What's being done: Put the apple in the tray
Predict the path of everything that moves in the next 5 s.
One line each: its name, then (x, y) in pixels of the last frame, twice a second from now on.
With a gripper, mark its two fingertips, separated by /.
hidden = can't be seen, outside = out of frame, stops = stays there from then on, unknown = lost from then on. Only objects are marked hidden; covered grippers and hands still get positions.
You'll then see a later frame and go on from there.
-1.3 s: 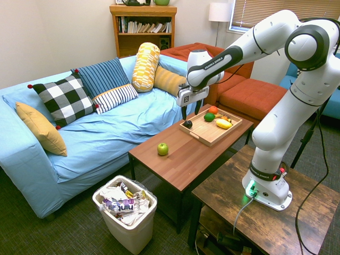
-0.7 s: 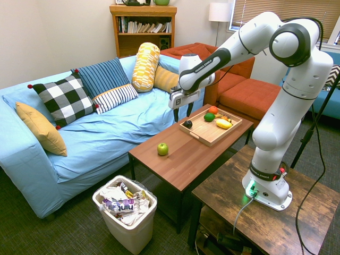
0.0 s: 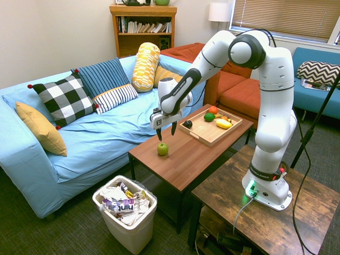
green apple: (163, 149) (163, 149) (163, 149) (162, 146) (161, 141) (169, 134) (186, 125) (203, 117) (205, 123) stops
robot gripper: (160, 141)/(173, 135) (156, 146)/(168, 140) (156, 150)/(168, 144) (157, 149)/(168, 144) (156, 145)/(167, 141) (164, 138)/(174, 134) (182, 128)/(191, 125) (198, 119)/(207, 117) (200, 125)/(210, 124) stops

